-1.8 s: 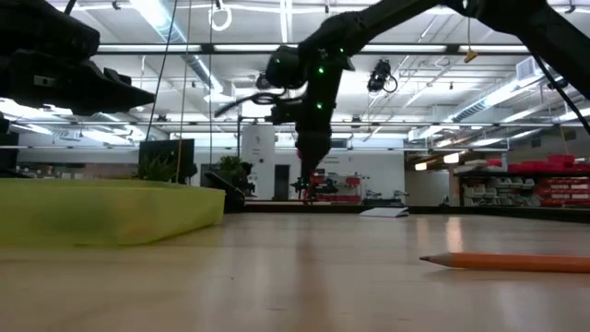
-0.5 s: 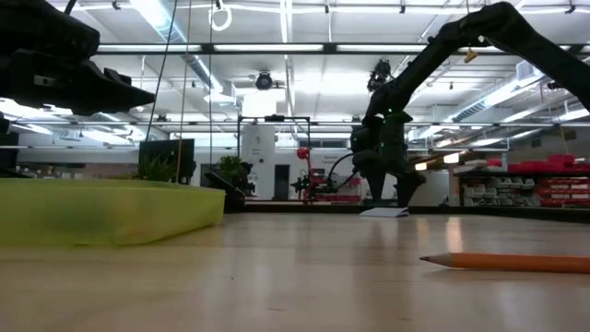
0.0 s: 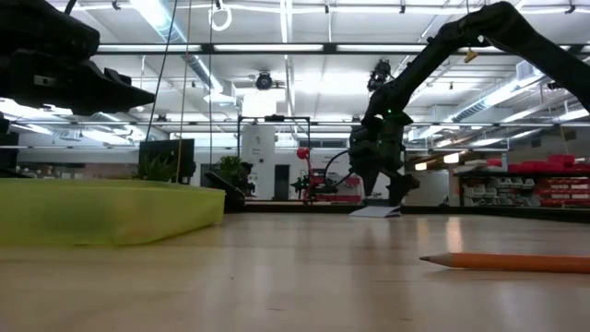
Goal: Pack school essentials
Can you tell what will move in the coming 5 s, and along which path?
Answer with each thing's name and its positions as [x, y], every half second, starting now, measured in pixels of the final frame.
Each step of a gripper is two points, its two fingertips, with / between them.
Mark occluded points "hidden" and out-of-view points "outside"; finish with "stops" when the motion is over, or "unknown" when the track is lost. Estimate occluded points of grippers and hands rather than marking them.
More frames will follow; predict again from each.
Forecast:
folded white paper: [375, 211] [365, 210] [360, 210] [359, 209] [359, 207] [354, 204] [336, 182] [296, 137] [256, 93] [235, 73] [202, 95]
robot's right gripper: [366, 195]/[390, 211] [354, 188]/[376, 208] [355, 194]/[370, 207] [359, 198]/[366, 204] [365, 203]/[365, 203] [358, 195]/[358, 195] [341, 159]/[341, 159] [305, 95]/[305, 95] [268, 75]/[268, 75] [247, 56]/[247, 56] [215, 82]/[215, 82]

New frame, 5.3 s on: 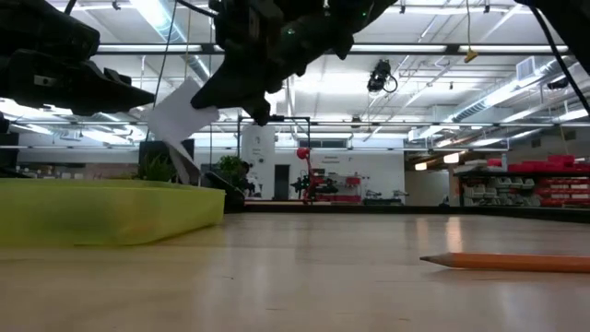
folded white paper: [179, 125] [152, 126] [141, 118] [137, 150] [133, 176] stops
robot's right gripper: [193, 104]/[193, 104] [173, 112]/[173, 112] [166, 103]/[166, 103] [167, 129]/[168, 132] [192, 153]/[198, 163] [168, 98]/[173, 108] [139, 77]/[147, 87] [119, 46]/[129, 59] [193, 41]/[196, 48] outside [350, 8]/[350, 11]

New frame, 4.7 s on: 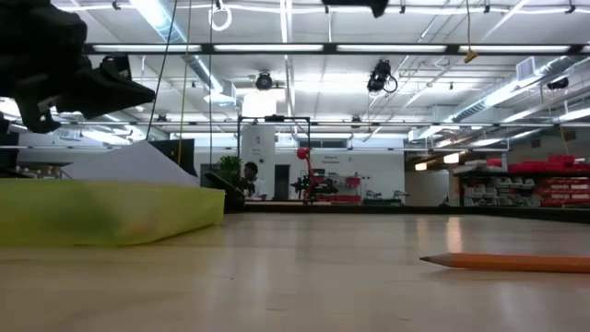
folded white paper: [133, 176] [133, 176] [133, 176] [133, 176] [132, 176] [128, 179] [118, 187] [118, 187] [120, 184] stops
robot's left gripper: [152, 98]/[150, 99] [150, 97]/[148, 95] [138, 132]/[133, 126] [102, 153]/[91, 128] [108, 179]/[114, 142] [118, 182]/[126, 158] [125, 182]/[126, 171] [125, 174]/[125, 174] [101, 175]/[101, 175] [93, 181]/[93, 177] [135, 147]/[130, 143]
robot's right gripper: outside/[318, 3] [356, 7]/[356, 11] stops

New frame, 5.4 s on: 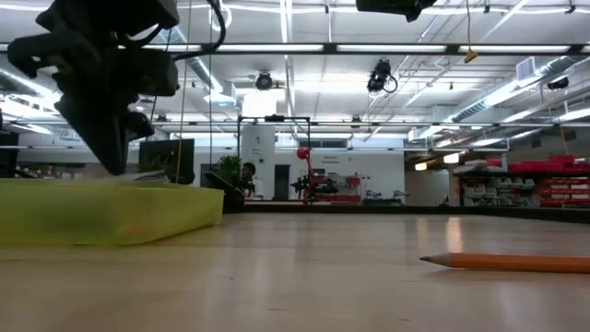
robot's left gripper: [118, 171]/[116, 170] [112, 169]/[111, 169] [117, 158]/[116, 158] [127, 146]/[126, 146] [149, 112]/[149, 112] [150, 94]/[150, 94] [149, 98]/[149, 98] [146, 105]/[146, 105] [146, 103]/[146, 102] [150, 89]/[148, 86] [150, 87]/[148, 84]
robot's right gripper: [354, 6]/[354, 9] [354, 6]/[354, 9] [360, 22]/[359, 24] [346, 43]/[346, 46] [343, 76]/[342, 81] [351, 109]/[348, 118] [349, 141]/[347, 147] [339, 153]/[339, 159] [334, 148]/[334, 154] [350, 149]/[347, 154] [381, 186]/[369, 191]

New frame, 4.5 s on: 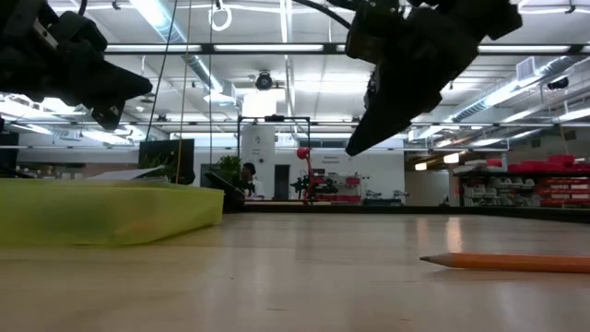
orange pencil: [514, 262] [514, 262] [514, 262] [514, 262] [514, 262] [514, 262] [513, 262] [512, 259] [496, 248] stops
robot's right gripper: [350, 149]/[347, 154] [381, 186]/[369, 191] [392, 177]/[380, 182] [457, 237]/[434, 236] [508, 253]/[475, 245] [516, 290]/[480, 271] [509, 290]/[482, 274] [501, 289]/[498, 287] [435, 207]/[434, 207] [443, 230]/[442, 230] [496, 193]/[495, 193]

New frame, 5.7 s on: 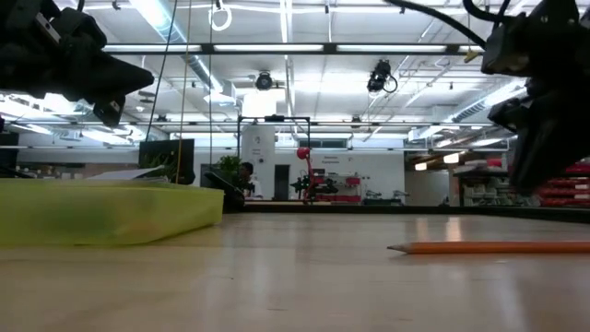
robot's left gripper: [152, 81]/[150, 78] [153, 79]/[152, 78] [170, 101]/[169, 100] [194, 117]/[194, 116] [212, 130]/[212, 130] [239, 144]/[238, 143] [248, 156]/[246, 154] [248, 155]/[246, 154] [251, 151]/[248, 149] [303, 166]/[301, 165] [355, 190]/[355, 190]
robot's right gripper: [522, 187]/[515, 187] [510, 186]/[492, 183] [487, 180]/[477, 177] [471, 182]/[464, 179] [457, 184]/[453, 181] [458, 185]/[454, 181] [458, 185]/[454, 181] [458, 185]/[454, 181] [460, 186]/[455, 182] [494, 196]/[482, 193] [512, 191]/[497, 190]

